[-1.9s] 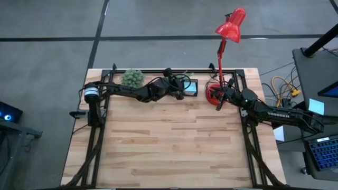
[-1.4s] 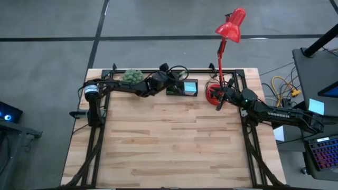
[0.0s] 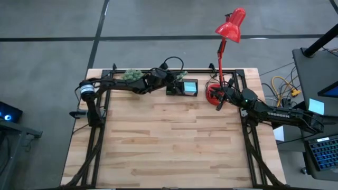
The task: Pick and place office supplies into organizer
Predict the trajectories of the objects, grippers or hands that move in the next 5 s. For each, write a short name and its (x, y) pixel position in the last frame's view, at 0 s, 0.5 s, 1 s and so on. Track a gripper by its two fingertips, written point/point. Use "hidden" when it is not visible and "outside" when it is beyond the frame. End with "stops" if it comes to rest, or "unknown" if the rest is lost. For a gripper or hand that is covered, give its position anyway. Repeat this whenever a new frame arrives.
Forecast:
robot's left gripper: (180, 73)/(181, 76) (187, 88)/(187, 90) (188, 94)/(188, 94) (172, 98)/(172, 98) (148, 104)/(148, 104) (139, 108)/(139, 108) (136, 105)/(136, 105) (134, 104)/(134, 104) (134, 106)/(134, 106) stops
robot's right gripper: (209, 89)/(210, 88) (209, 89)/(210, 88) (209, 89)/(210, 88) (209, 90)/(210, 88) (209, 90)/(210, 88) (209, 90)/(210, 88) (209, 90)/(210, 88) (209, 90)/(210, 88) (207, 96)/(208, 94) (208, 100)/(208, 100) (213, 103)/(213, 103)

